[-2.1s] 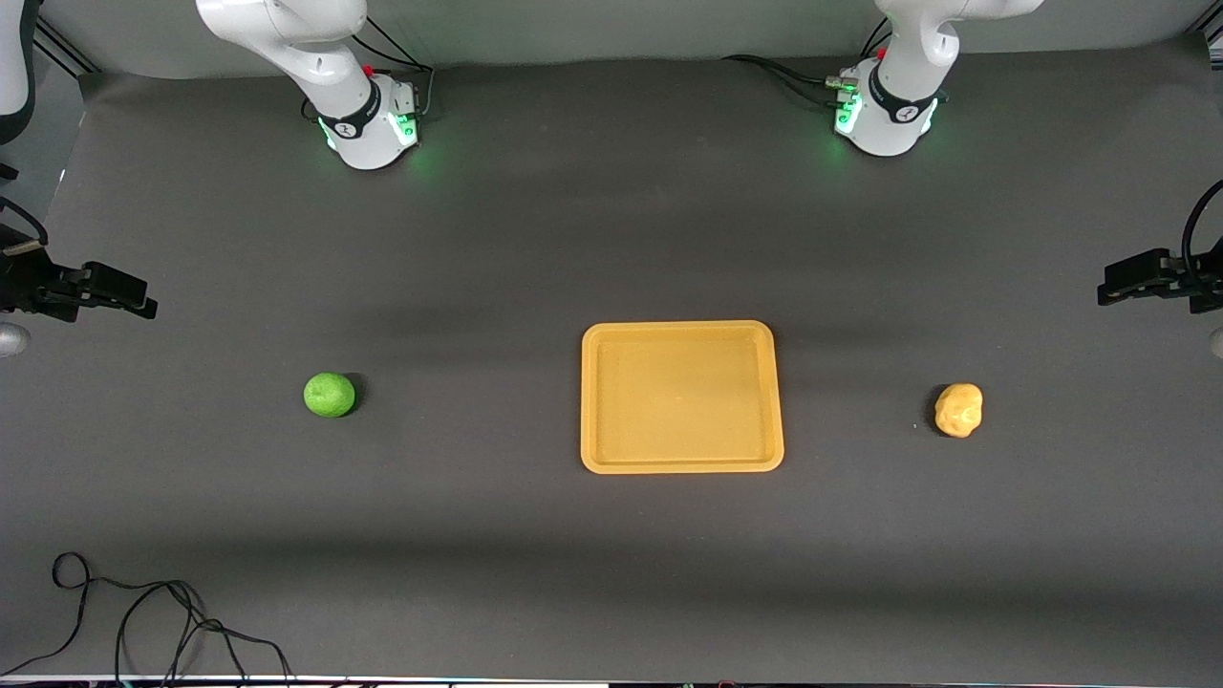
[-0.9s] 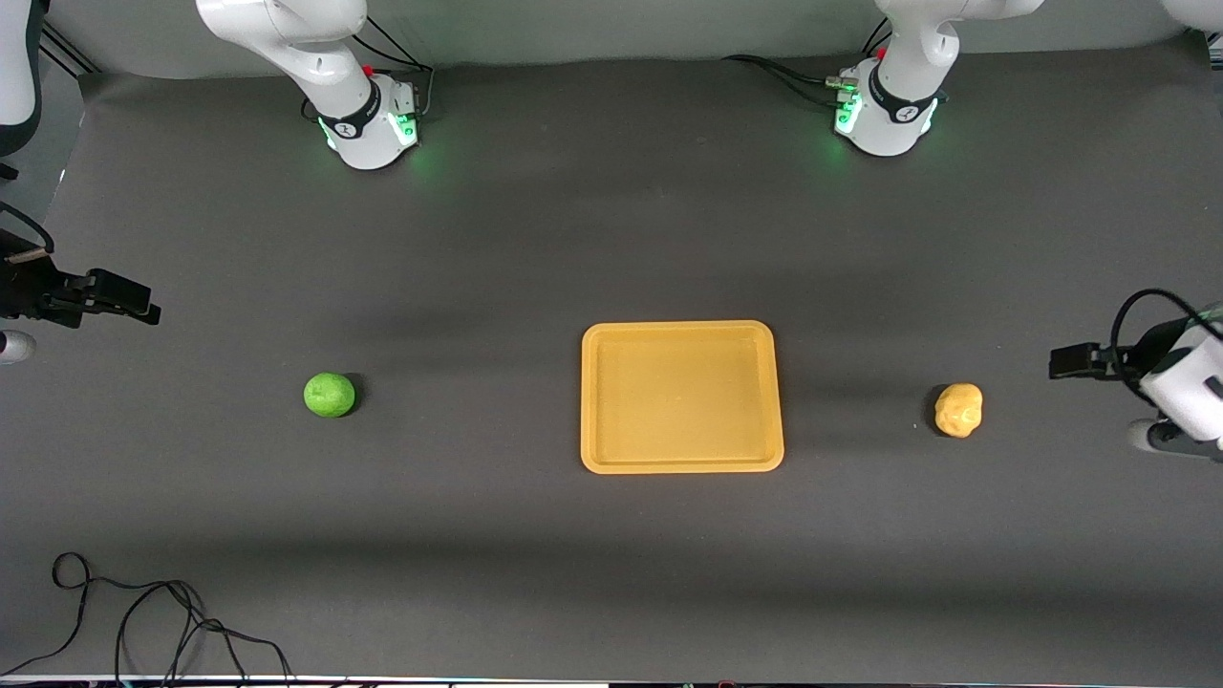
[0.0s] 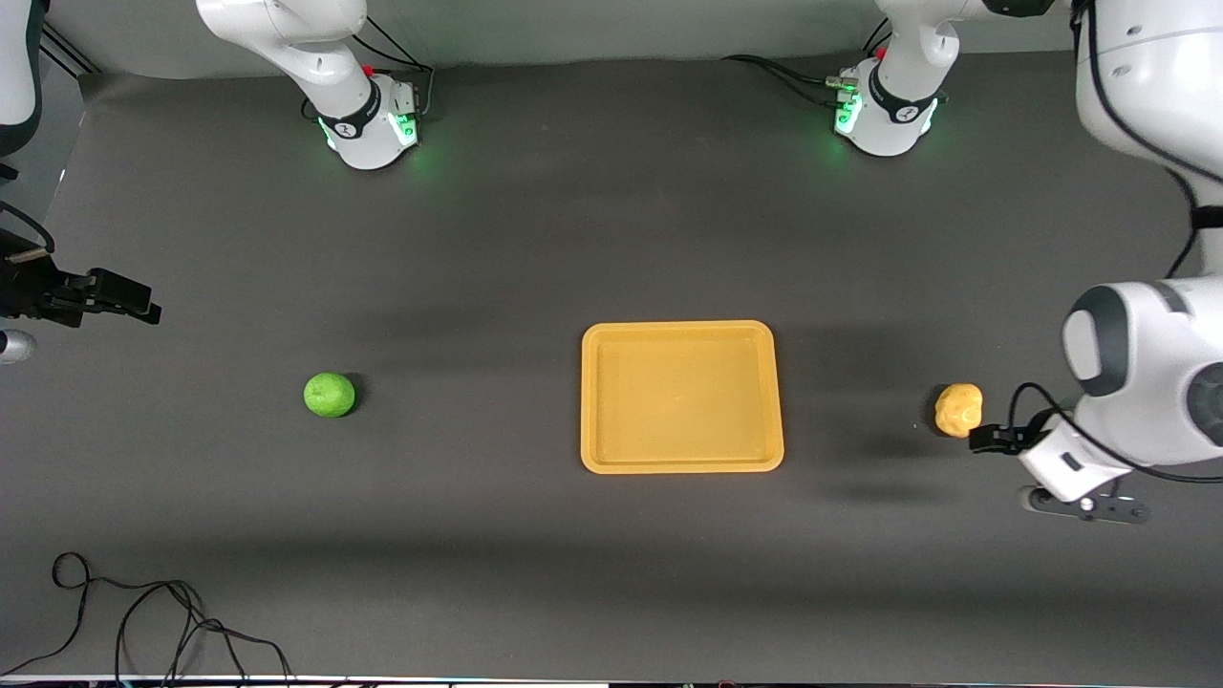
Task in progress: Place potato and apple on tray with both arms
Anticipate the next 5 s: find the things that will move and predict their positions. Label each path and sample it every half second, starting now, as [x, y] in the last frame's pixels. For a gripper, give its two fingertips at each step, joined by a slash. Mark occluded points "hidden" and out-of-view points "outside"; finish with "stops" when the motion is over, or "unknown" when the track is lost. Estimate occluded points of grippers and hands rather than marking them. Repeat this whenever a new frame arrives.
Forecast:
yellow potato: [959, 409] [959, 409] [959, 409] [955, 411] [917, 401] [873, 395] [816, 395] [759, 394] [724, 394] stops
robot's left gripper: [978, 447]/[1039, 454] [953, 439]/[1009, 446] [942, 425]/[995, 432] [934, 414]/[984, 420] [929, 415]/[966, 419] [826, 394]/[864, 392] [723, 396]/[758, 390] [705, 406]/[739, 399] [713, 412]/[763, 400] [830, 372]/[897, 365] [1038, 330]/[1115, 330]
robot's right gripper: [84, 319]/[155, 316] [90, 319]/[160, 316] [90, 319]/[160, 316] [91, 319]/[161, 316] [91, 319]/[161, 316] [91, 319]/[161, 316] [93, 319]/[163, 316] [94, 319]/[164, 316] [94, 319]/[164, 316] [95, 319]/[164, 316] [129, 347]/[194, 344]

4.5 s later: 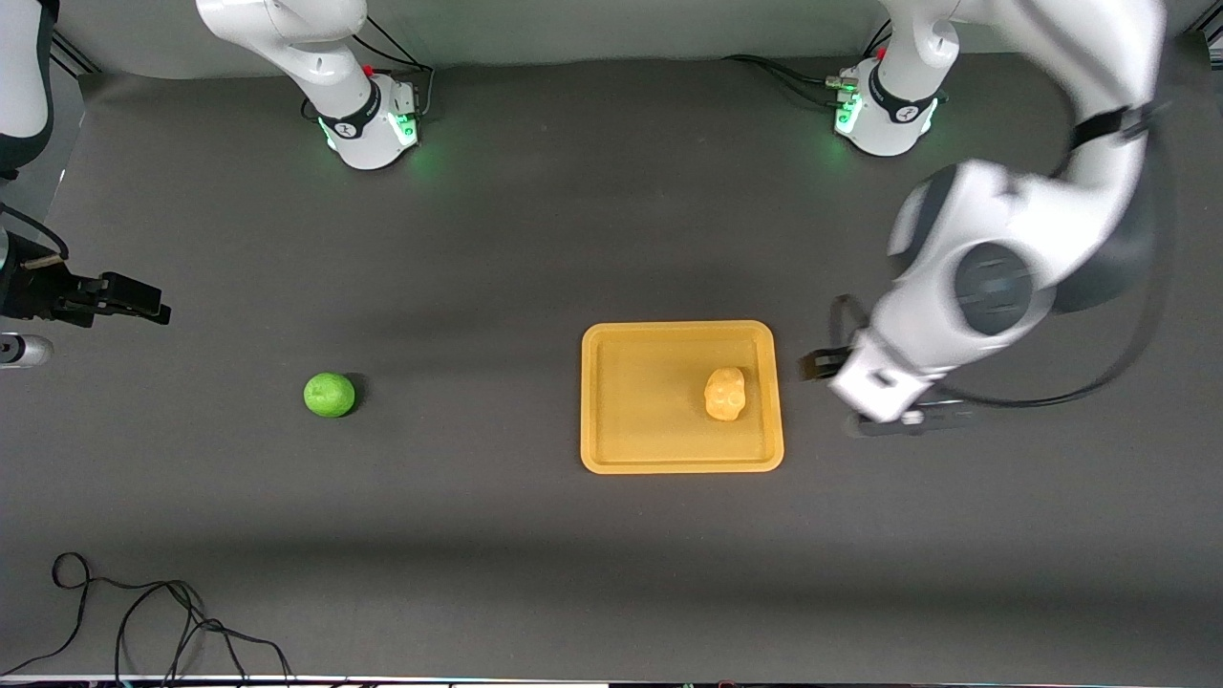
green apple: [329, 396] [329, 396] [329, 396] [329, 396] [327, 398] [319, 404] [252, 397] [279, 391] [479, 384] [576, 386] [653, 390]
robot's left gripper: [820, 374]/[887, 367] [1028, 332]/[1105, 333] [1098, 292]/[1181, 291] [1104, 292]/[1187, 291] [1104, 292]/[1187, 291] [1103, 293]/[1187, 292] [1101, 294]/[1185, 293] [1098, 294]/[1181, 294] [1096, 300]/[1179, 299] [1092, 300]/[1175, 300] [1087, 304]/[1169, 304]
robot's right gripper: [95, 319]/[164, 316] [124, 343]/[190, 341] [242, 375]/[297, 372] [285, 385]/[334, 384] [301, 392]/[348, 392] [303, 403]/[342, 403] [231, 398]/[277, 395] [252, 396]/[306, 390] [453, 381]/[507, 383] [601, 368]/[649, 373] [629, 387]/[672, 391]

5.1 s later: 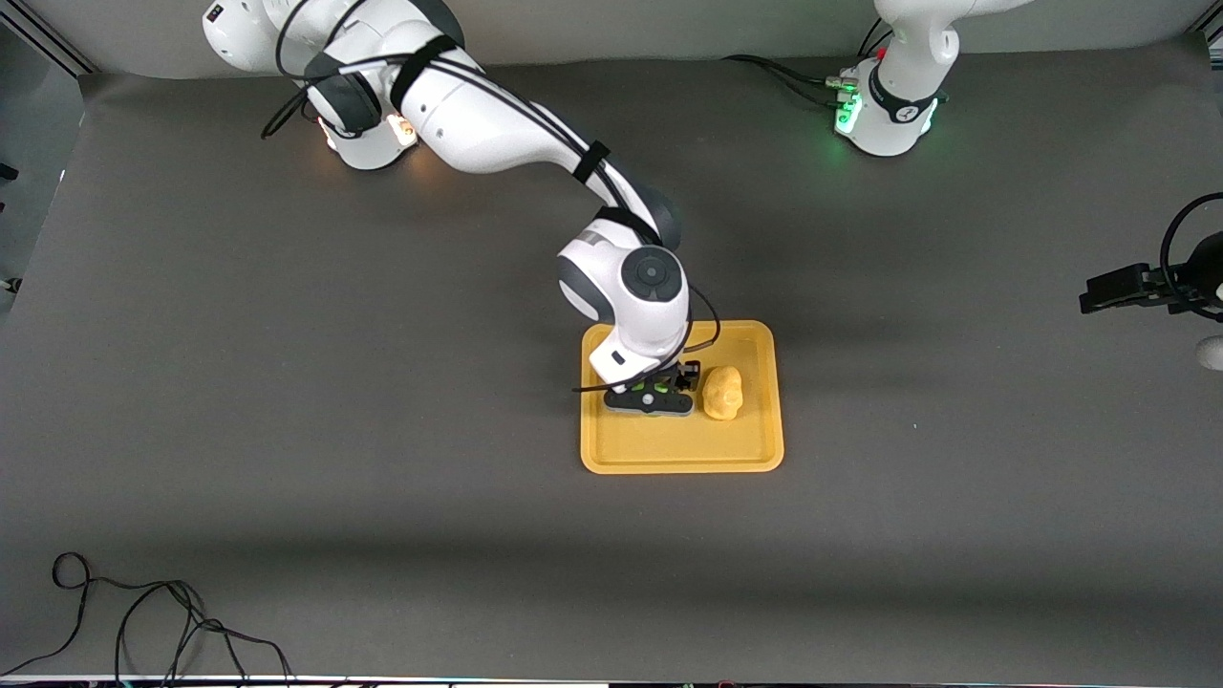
robot's left gripper: [1086, 305]/[1168, 305] [1085, 307]/[1167, 308] [1086, 308]/[1167, 308] [1087, 308]/[1169, 309] [1092, 313]/[1176, 313] [1097, 315]/[1182, 314] [1099, 315]/[1184, 314] [1107, 317]/[1193, 315] stops
robot's right gripper: [630, 389]/[672, 393] [629, 394]/[669, 397] [624, 393]/[675, 396] [597, 364]/[658, 371] [419, 336]/[492, 342] [198, 312]/[273, 308] [85, 314]/[159, 316] [74, 313]/[147, 316] [76, 313]/[150, 316] [92, 302]/[162, 304] [93, 297]/[163, 298]

